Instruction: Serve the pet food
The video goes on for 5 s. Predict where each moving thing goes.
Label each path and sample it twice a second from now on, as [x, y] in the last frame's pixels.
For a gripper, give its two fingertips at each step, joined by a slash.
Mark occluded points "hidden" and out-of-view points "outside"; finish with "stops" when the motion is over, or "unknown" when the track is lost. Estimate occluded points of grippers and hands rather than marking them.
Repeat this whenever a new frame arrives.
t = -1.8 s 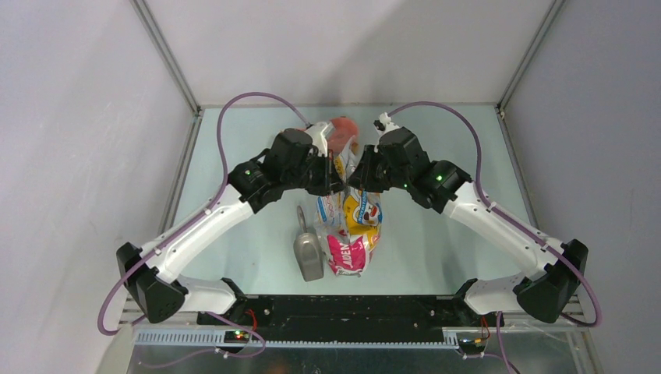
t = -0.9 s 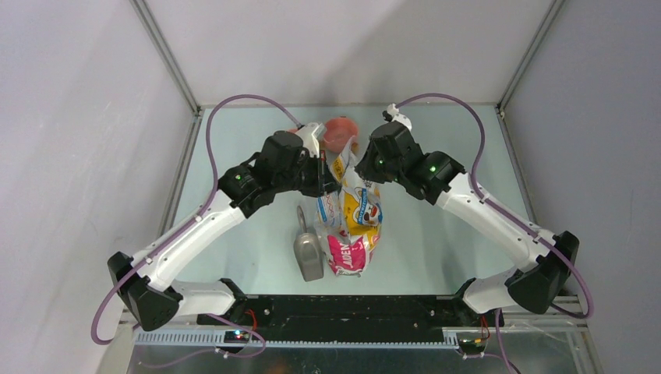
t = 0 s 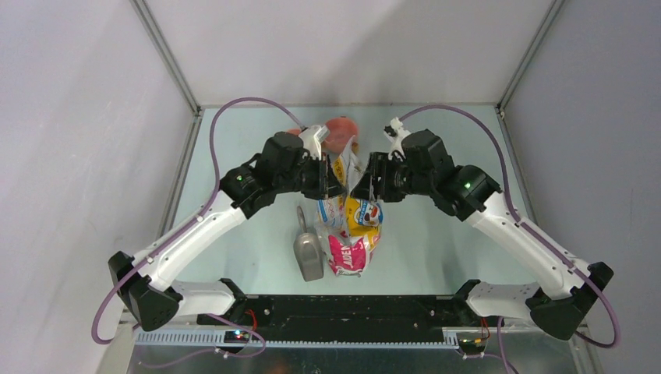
robot's left gripper: [344, 191]/[346, 191] [345, 194]/[347, 194] [345, 194]/[345, 194] [345, 195]/[345, 195] [347, 194]/[347, 194] [348, 193]/[348, 193] [351, 189]/[351, 189] [345, 190]/[345, 190] [328, 198]/[334, 199] [334, 205]/[344, 207] [346, 205]/[354, 206]
robot's right gripper: [351, 195]/[365, 194] [345, 204]/[356, 204] [346, 198]/[351, 199] [344, 202]/[352, 203] [344, 207]/[355, 207] [342, 212]/[353, 211] [344, 216]/[352, 215] [339, 212]/[340, 212] [349, 209]/[349, 209] [362, 209]/[362, 209] [355, 208]/[355, 208]

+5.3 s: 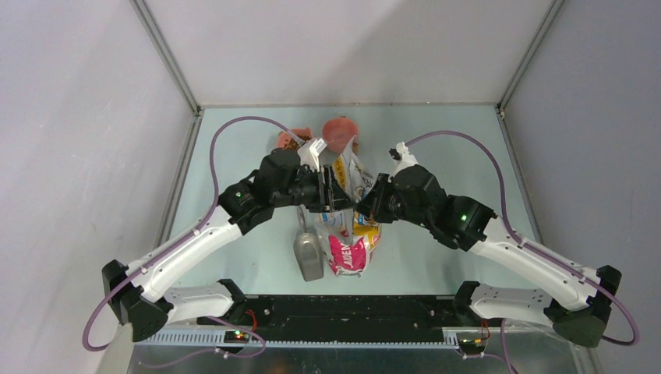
robot's left gripper: [347, 204]/[356, 204] [341, 201]/[350, 202] [343, 205]/[349, 206] [347, 207]/[348, 208] [348, 208]/[348, 208] [346, 207]/[346, 207] [346, 207]/[346, 207] [346, 207]/[346, 207] [347, 207]/[347, 207] [345, 207]/[345, 207] [336, 206]/[336, 206]
robot's right gripper: [355, 207]/[355, 207] [352, 206]/[352, 206] [349, 205]/[349, 205] [352, 208]/[352, 208] [352, 205]/[356, 206] [347, 203]/[351, 204] [345, 201]/[351, 203] [346, 200]/[346, 200] [350, 202]/[350, 202] [353, 206]/[353, 206] [369, 221]/[369, 221]

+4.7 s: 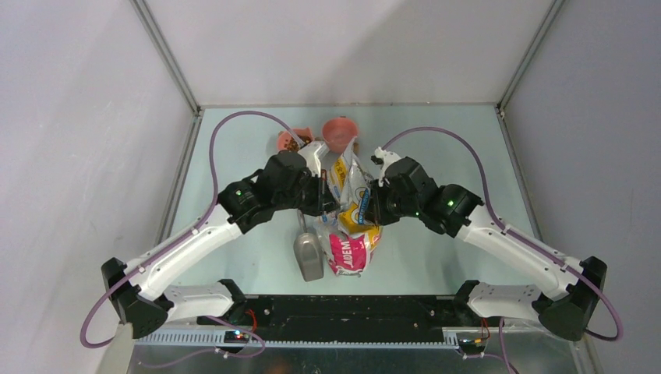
robot's left gripper: [339, 206]/[339, 206] [335, 202]/[335, 202] [340, 202]/[340, 202] [345, 204]/[345, 204] [344, 204]/[344, 204] [334, 203]/[334, 203] [331, 202]/[331, 202] [332, 197]/[347, 201] [337, 184]/[337, 184] [313, 176]/[315, 176] [307, 160]/[333, 164]
robot's right gripper: [363, 217]/[363, 217] [365, 213]/[367, 213] [343, 200]/[357, 202] [347, 197]/[351, 198] [346, 198]/[347, 199] [348, 201]/[348, 201] [356, 202]/[356, 202] [351, 199]/[351, 199] [372, 190]/[372, 190] [390, 179]/[390, 179] [368, 168]/[397, 167]

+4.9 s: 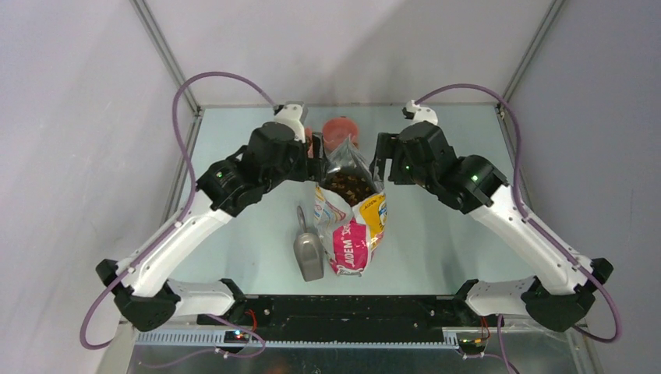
colorful pet food bag: [350, 207] [351, 206] [374, 192] [395, 176] [407, 169] [411, 170] [415, 172] stops
metal scoop: [308, 250] [308, 250] [308, 250] [308, 250] [308, 250] [308, 250] [308, 250] [309, 249] [309, 236] [309, 211] [310, 182]
robot's left gripper: [303, 159]/[329, 162] [332, 164]/[333, 164] [343, 153]/[343, 153] [367, 138]/[367, 138] [365, 127]/[375, 128] [297, 136]/[316, 133] [288, 209]/[307, 205] [309, 215]/[315, 213] [313, 208]/[313, 208] [307, 164]/[307, 164] [297, 137]/[297, 137]
robot's right gripper: [372, 167]/[401, 167] [369, 171]/[369, 171] [416, 148]/[416, 148] [435, 133]/[435, 133] [431, 111]/[443, 112] [418, 99]/[445, 100] [401, 108]/[422, 110] [405, 109]/[426, 111] [395, 115]/[418, 115] [340, 163]/[360, 154] [313, 187]/[329, 178]

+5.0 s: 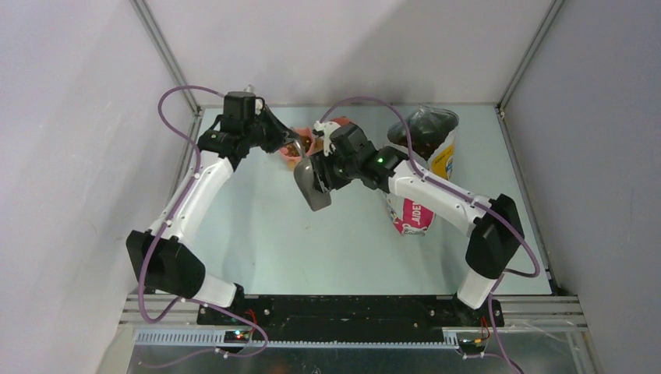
colorful pet food bag: [417, 168] [417, 168] [417, 168] [417, 168] [417, 168] [417, 168] [417, 168] [417, 168] [424, 168] [432, 165] [433, 160]
metal scoop: [310, 179] [320, 169] [332, 177] [337, 179] [337, 182] [334, 174] [276, 119] [267, 115] [267, 115] [270, 114] [276, 114]
robot's left gripper: [298, 137]/[298, 137] [293, 138]/[311, 128] [312, 140]/[320, 138] [315, 155]/[319, 154] [314, 162]/[317, 162] [310, 156]/[313, 155] [255, 110]/[260, 108] [247, 107]/[252, 105] [248, 107]/[253, 105] [251, 107]/[256, 105] [254, 107]/[259, 105]
robot's right gripper: [315, 186]/[327, 180] [324, 171]/[327, 170] [332, 180]/[334, 178] [339, 182]/[341, 180] [339, 185]/[341, 183] [337, 183]/[345, 173] [408, 101]/[439, 97] [446, 122]/[471, 130] [457, 133]/[457, 133] [477, 126]/[477, 126] [472, 111]/[472, 111]

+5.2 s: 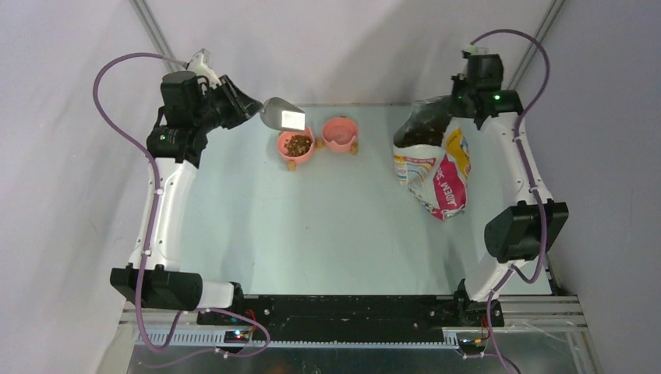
colorful pet food bag: [433, 158] [406, 174] [394, 187] [392, 188] [386, 193] [389, 195] stops
metal scoop: [278, 114] [302, 133] [325, 173] [343, 175] [349, 189] [350, 196] [346, 196] [342, 193] [341, 190] [338, 188] [334, 187]
robot's left gripper: [257, 106]/[262, 104] [274, 122]/[278, 120] [300, 164]/[304, 162] [319, 167]/[322, 165] [327, 178]/[330, 176] [332, 183]/[335, 181] [323, 182]/[326, 180] [315, 176]/[318, 175] [315, 174]/[318, 174] [319, 175]/[323, 176] [313, 173]/[316, 173]
robot's right gripper: [452, 108]/[452, 108] [380, 146]/[380, 146] [366, 163]/[366, 163] [366, 166]/[366, 166] [364, 190]/[364, 190] [369, 188]/[369, 188] [372, 185]/[372, 185] [373, 183]/[373, 183] stops

